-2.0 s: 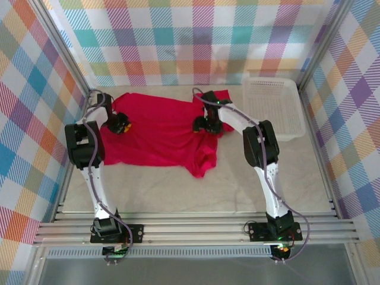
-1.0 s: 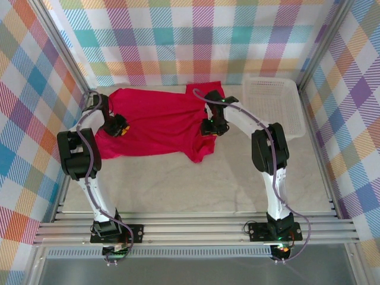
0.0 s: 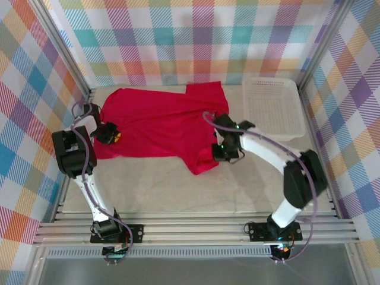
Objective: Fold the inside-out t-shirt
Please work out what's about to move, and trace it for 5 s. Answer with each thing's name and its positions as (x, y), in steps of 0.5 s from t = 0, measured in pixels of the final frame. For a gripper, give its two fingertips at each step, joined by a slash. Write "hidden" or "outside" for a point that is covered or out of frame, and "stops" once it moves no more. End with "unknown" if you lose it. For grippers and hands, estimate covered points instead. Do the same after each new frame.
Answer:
red t-shirt: (166, 125) (170, 132) (170, 132) (170, 132) (170, 132) (170, 132) (169, 130) (169, 128) (169, 126) stops
robot's left gripper: (119, 138)/(119, 137) (118, 137)/(119, 136) (122, 135)/(123, 133) (122, 135)/(123, 134) (121, 135)/(122, 134) (122, 134)/(123, 133) (125, 131)/(130, 125) (111, 142)/(123, 127) (108, 148)/(118, 135) (97, 154)/(105, 140) (96, 154)/(104, 140)
robot's right gripper: (216, 160)/(216, 160) (214, 184)/(224, 185) (202, 177)/(213, 176) (205, 183)/(208, 182) (199, 191)/(200, 191) (202, 182)/(211, 179) (199, 140)/(207, 142) (205, 116)/(213, 118) (201, 143)/(212, 144) (200, 171)/(212, 169) (202, 177)/(215, 175)

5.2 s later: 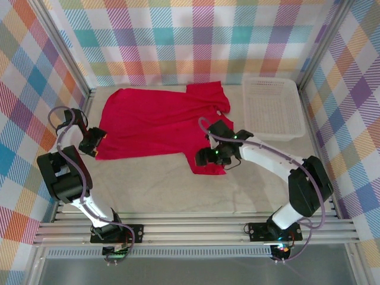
robot's left gripper: (97, 151)/(104, 138) (107, 150)/(112, 139) (101, 142)/(107, 133) (101, 151)/(106, 144) (100, 150)/(104, 145) (101, 147)/(101, 147) (98, 135)/(98, 135) (100, 141)/(100, 141) (91, 130)/(91, 130) (87, 126)/(87, 126) (94, 140)/(94, 140)
robot's right gripper: (200, 162)/(215, 162) (203, 135)/(217, 139) (206, 135)/(220, 137) (211, 153)/(224, 155) (211, 151)/(224, 153) (211, 150)/(224, 152) (214, 154)/(226, 156) (218, 169)/(229, 172) (219, 149)/(219, 149) (228, 132)/(228, 132) (229, 176)/(229, 176)

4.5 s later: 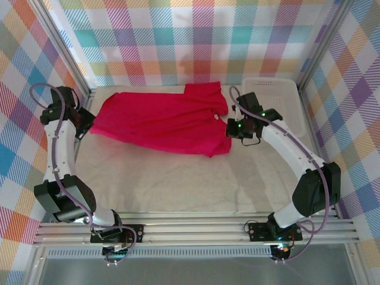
red t-shirt: (167, 120) (168, 123) (168, 126) (169, 127) (169, 116) (155, 99) (156, 123) (163, 144) (177, 138) (179, 131) (179, 130)
robot's left gripper: (88, 126)/(88, 126) (94, 140)/(94, 140) (94, 140)/(94, 140) (95, 140)/(95, 140) (88, 121)/(88, 121) (51, 70)/(51, 70) outside (65, 72)/(65, 72) (112, 100)/(112, 100) (103, 97)/(111, 84) (136, 129)/(143, 119)
robot's right gripper: (228, 133)/(228, 133) (229, 176)/(229, 176) (222, 173)/(231, 175) (223, 174)/(223, 175) (221, 131)/(221, 131) (259, 65)/(259, 65) (319, 55)/(319, 55) (245, 39)/(245, 39) (217, 73)/(217, 73) (215, 67)/(226, 69) (201, 102)/(208, 105)

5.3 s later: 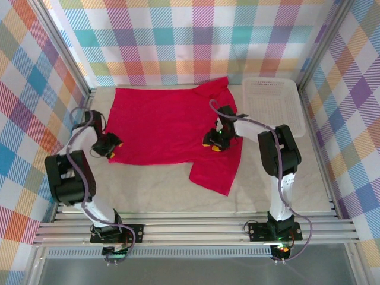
red t-shirt: (179, 130) (182, 131) (182, 131) (182, 131) (182, 131) (181, 132) (181, 134) (181, 135) (181, 137) (188, 147) (188, 147)
robot's left gripper: (115, 153)/(120, 147) (105, 158)/(112, 151) (112, 156)/(119, 152) (113, 161)/(119, 159) (110, 156)/(110, 156) (95, 155)/(95, 155) (83, 152)/(87, 149) (134, 147)/(139, 143) (118, 175)/(122, 170) (102, 167)/(106, 161) (146, 138)/(150, 135)
robot's right gripper: (205, 144)/(212, 148) (217, 145)/(224, 148) (216, 141)/(224, 144) (211, 135)/(219, 138) (213, 144)/(219, 147) (216, 145)/(222, 147) (217, 145)/(223, 147) (215, 137)/(221, 140) (218, 157)/(224, 160) (222, 170)/(230, 172) (210, 129)/(217, 132)

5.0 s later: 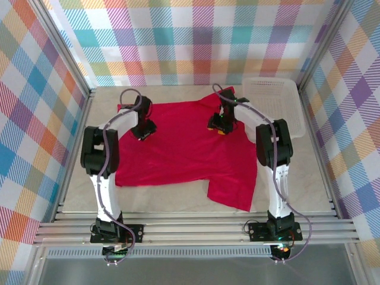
red t-shirt: (188, 147) (186, 149) (183, 152) (183, 152) (183, 152) (183, 151) (183, 150) (182, 147) (181, 139) (180, 135) (180, 135)
robot's left gripper: (146, 137)/(150, 134) (129, 153)/(133, 149) (126, 142)/(131, 138) (128, 143)/(133, 140) (128, 143)/(132, 140) (135, 145)/(138, 143) (131, 145)/(136, 142) (128, 135)/(132, 131) (126, 115)/(131, 110) (109, 123)/(116, 116) (104, 168)/(108, 164)
robot's right gripper: (210, 129)/(217, 131) (212, 149)/(220, 152) (208, 118)/(216, 119) (209, 117)/(217, 117) (213, 115)/(213, 115) (199, 82)/(208, 82) (202, 98)/(215, 99) (208, 126)/(222, 128) (205, 106)/(218, 110) (206, 110)/(220, 115) (220, 154)/(232, 157)

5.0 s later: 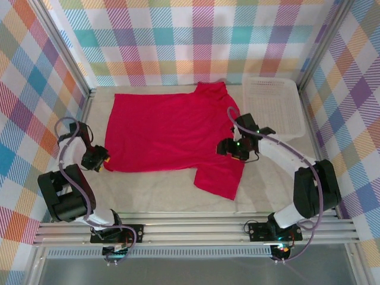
red t-shirt: (180, 135) (180, 135) (180, 135) (181, 134) (181, 135) (181, 134) (179, 134) (177, 132) (175, 127) stops
robot's left gripper: (102, 167)/(106, 162) (106, 172)/(110, 166) (107, 172)/(108, 170) (101, 148)/(101, 148) (108, 152)/(108, 152) (106, 154)/(106, 154) (96, 154)/(96, 154) (98, 150)/(98, 150) (103, 141)/(103, 141) (104, 134)/(104, 134) (99, 135)/(109, 126)
robot's right gripper: (219, 152)/(231, 155) (221, 156)/(233, 159) (221, 156)/(234, 159) (225, 177)/(235, 179) (227, 195)/(237, 198) (232, 197)/(232, 197) (241, 189)/(241, 189) (232, 153)/(232, 153) (226, 117)/(226, 117) (227, 110)/(227, 110) (217, 106)/(225, 108)

